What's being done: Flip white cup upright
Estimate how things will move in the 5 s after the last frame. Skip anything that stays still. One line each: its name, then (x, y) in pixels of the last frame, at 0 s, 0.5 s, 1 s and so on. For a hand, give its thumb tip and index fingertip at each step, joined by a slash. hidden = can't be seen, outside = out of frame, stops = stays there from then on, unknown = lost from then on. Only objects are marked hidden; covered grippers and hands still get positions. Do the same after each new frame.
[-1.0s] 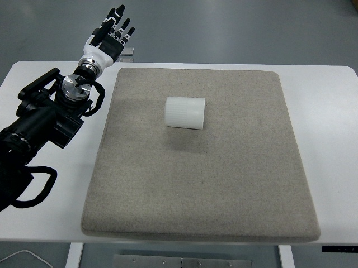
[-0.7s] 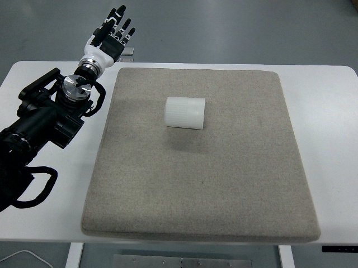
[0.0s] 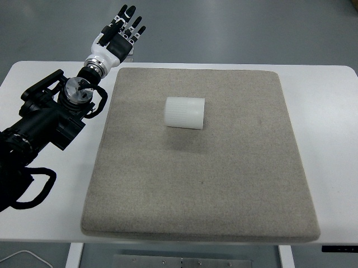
white cup: (185, 113) (185, 113) (185, 113) (185, 113) (185, 113) (184, 114) (183, 115) (179, 102) (176, 77) (181, 60) (174, 67)
black and white robot hand: (134, 7)/(125, 6) (167, 30)/(161, 13) (177, 69)/(186, 43) (186, 106)/(208, 73) (180, 120)/(203, 90) (185, 129)/(209, 100) (187, 131)/(210, 107) (186, 117)/(205, 93) (184, 86)/(198, 58) (186, 67)/(199, 35) (176, 72)/(185, 38)

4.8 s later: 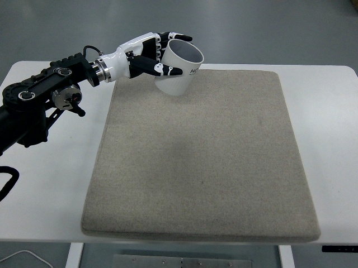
white cup: (178, 67) (164, 67) (156, 99) (158, 101) (161, 102) (163, 104) (161, 104) (157, 107) stops
black and white robot hand: (181, 72)/(191, 39) (164, 71)/(170, 36) (156, 104)/(163, 72) (159, 106)/(165, 74) (162, 107)/(167, 75) (164, 108)/(168, 77) (165, 104)/(165, 66) (158, 81)/(156, 42) (141, 42)/(130, 8) (128, 20)/(105, 3) (129, 27)/(112, 17)

